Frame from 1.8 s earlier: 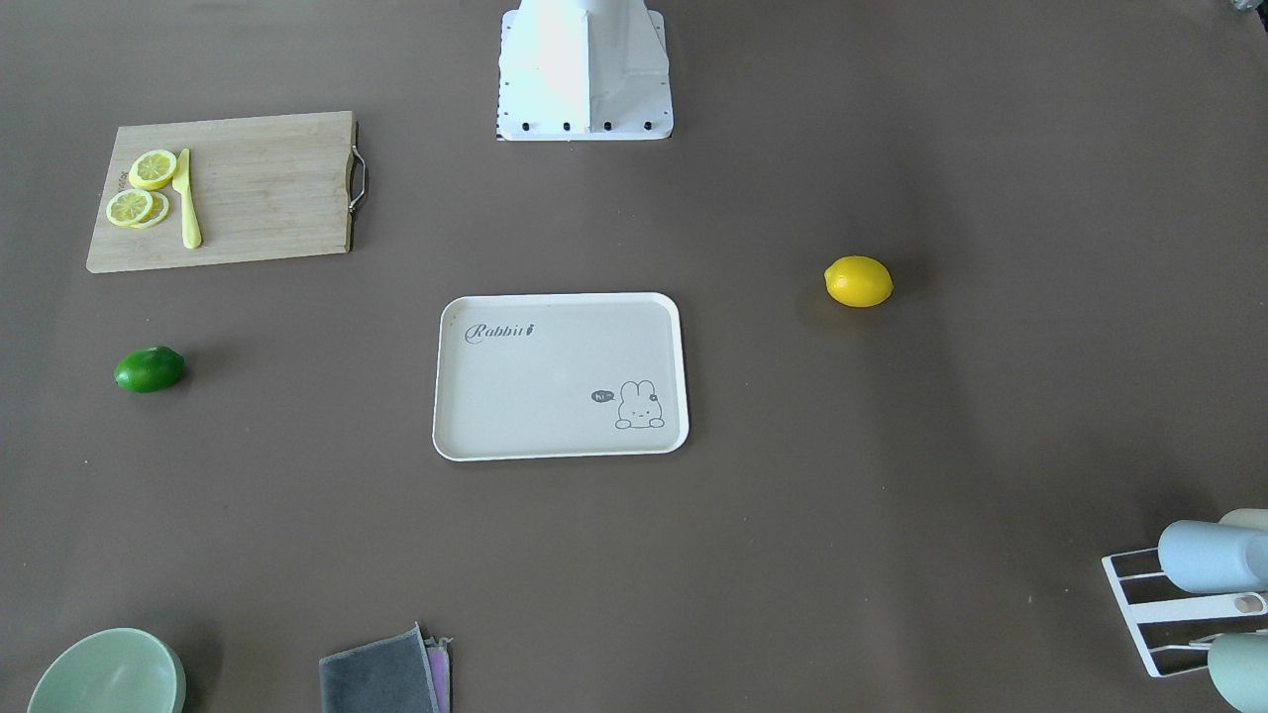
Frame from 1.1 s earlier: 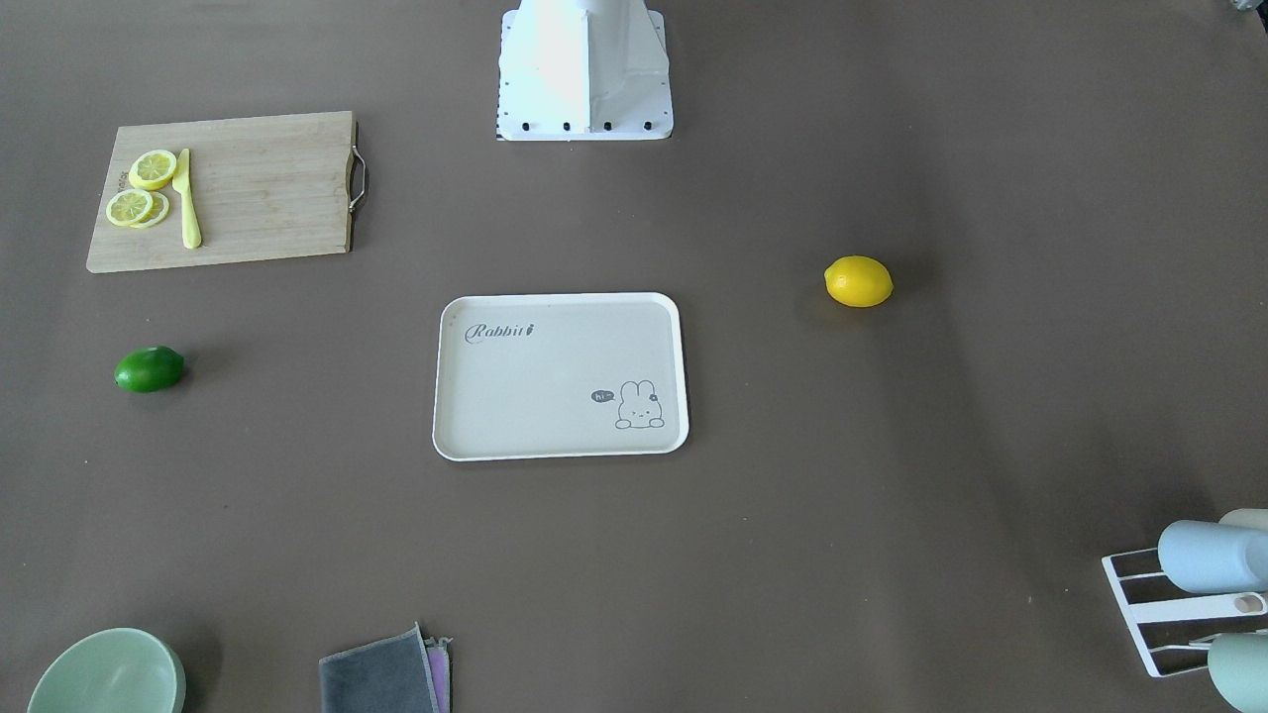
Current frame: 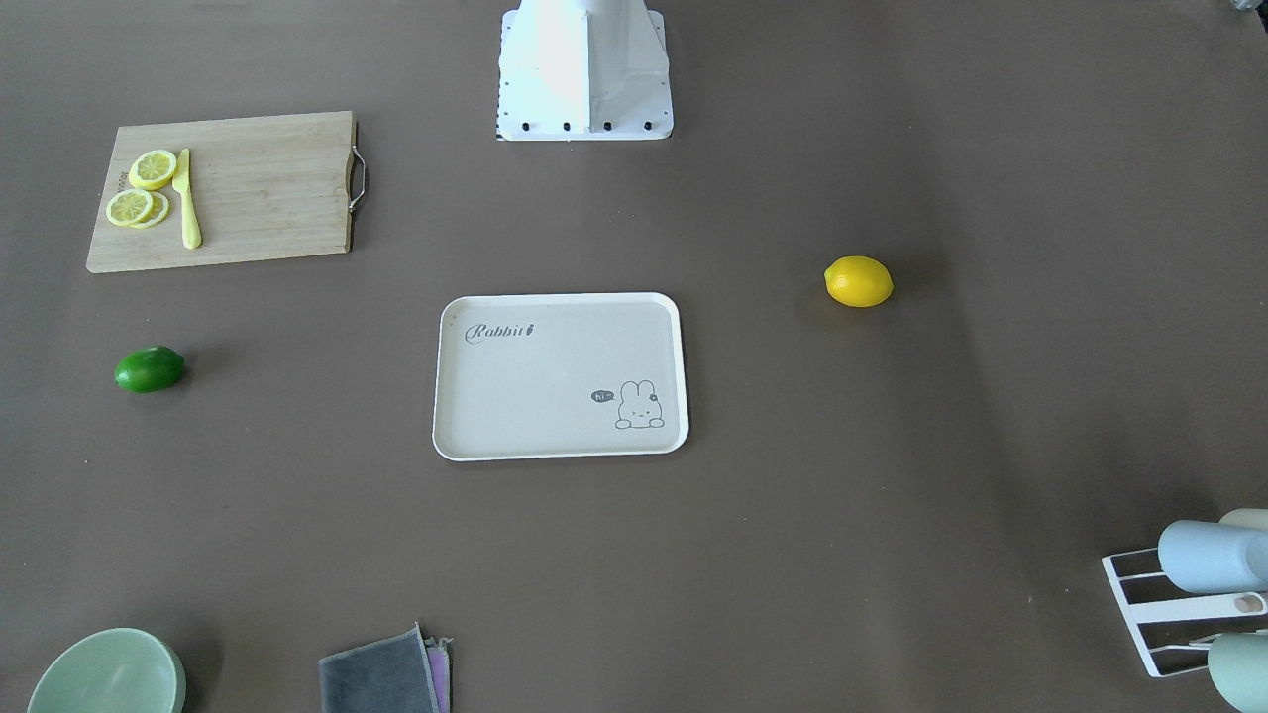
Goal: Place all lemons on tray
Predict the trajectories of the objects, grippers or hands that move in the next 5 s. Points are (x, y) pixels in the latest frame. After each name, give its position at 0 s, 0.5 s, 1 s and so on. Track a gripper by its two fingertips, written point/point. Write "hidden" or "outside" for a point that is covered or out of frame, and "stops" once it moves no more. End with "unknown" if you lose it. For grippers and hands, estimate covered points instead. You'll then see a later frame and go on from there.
green lime: (151, 370) (151, 370) (151, 370) (151, 370) (151, 370) (151, 370) (151, 370) (152, 371) (154, 372) (179, 364) (210, 354)
robot's left gripper: outside outside outside outside outside/(1260, 297) (1231, 300)/(1182, 321) (1224, 302)/(1176, 324) (1223, 302)/(1175, 324) (1223, 302)/(1175, 324) (1219, 303)/(1171, 325) (1131, 322)/(1087, 351)
robot's right gripper: outside outside outside (54, 319)/outside (109, 334)/(28, 321) (137, 364)/(65, 346) (142, 375)/(82, 344) (168, 382)/(116, 348) (186, 380)/(141, 351) (199, 377)/(164, 356) (236, 361)/(199, 339)

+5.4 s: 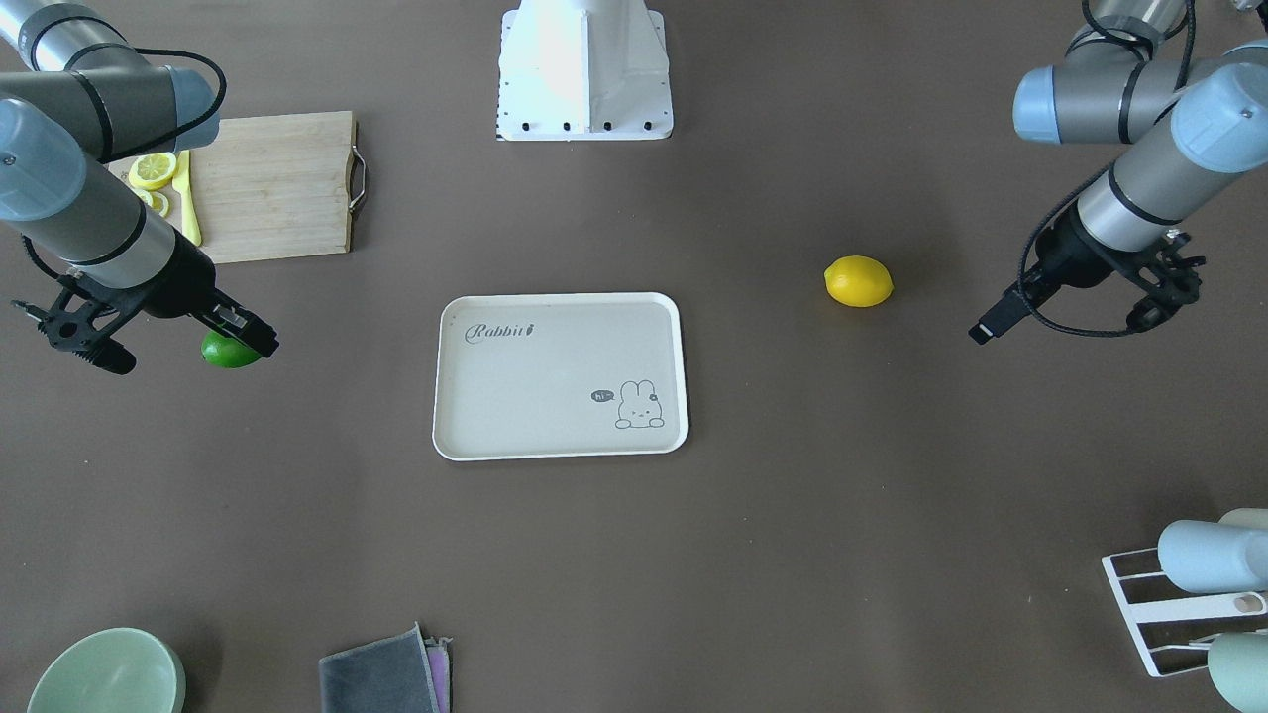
green lime: (234, 347) (257, 344) (280, 341) (301, 339) (315, 338) (328, 337) (343, 337) (395, 338) (445, 339) (457, 340) (468, 341)
yellow lemon: (858, 281) (858, 281) (858, 281) (856, 281) (842, 282) (829, 283) (813, 284) (746, 292) (682, 300) (660, 313) (645, 322)
robot's left gripper: (1020, 303)/(980, 337) (941, 267)/(915, 312) (890, 239)/(872, 289) (868, 244)/(850, 294) (873, 261)/(855, 310) (866, 275)/(853, 313) (827, 271)/(812, 309) (752, 271)/(734, 311) (698, 285)/(678, 325) (671, 295)/(650, 334) (660, 309)/(639, 347)
robot's right gripper: (271, 351)/(233, 329) (290, 347)/(253, 325) (322, 343)/(285, 321) (336, 344)/(299, 323) (344, 345)/(306, 324) (350, 344)/(312, 323) (382, 340)/(344, 319) (435, 334)/(397, 315) (479, 345)/(441, 326) (492, 349)/(455, 331) (503, 346)/(466, 328)

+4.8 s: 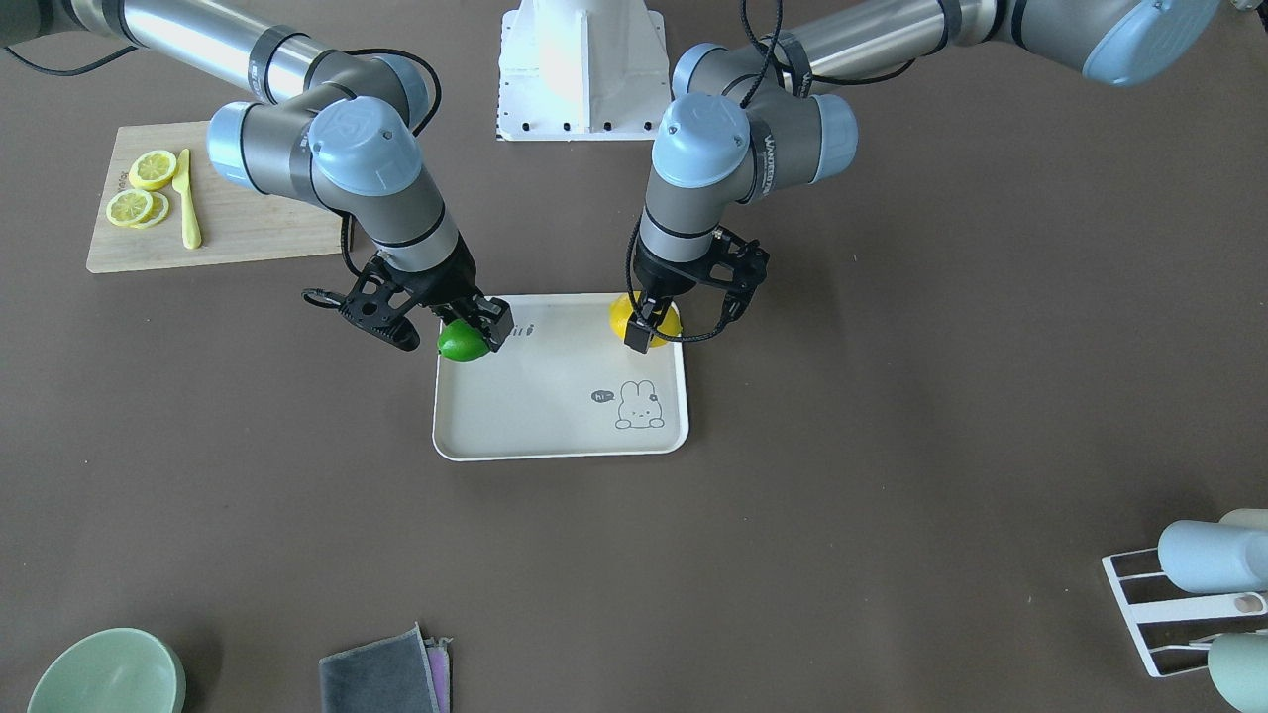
robot's left gripper: (662, 307)/(641, 345) (656, 309)/(635, 347) (656, 310)/(635, 348) (667, 305)/(641, 356) (720, 294)/(691, 350) (854, 272)/(801, 316) (1014, 290)/(941, 318) (1221, 267)/(1138, 275) outside outside outside
robot's right gripper: (498, 348)/(461, 330) (507, 344)/(470, 326) (510, 343)/(467, 323) (510, 347)/(454, 320) (461, 351)/(404, 322) (309, 355)/(235, 336) (97, 348)/(1, 353) outside outside outside outside

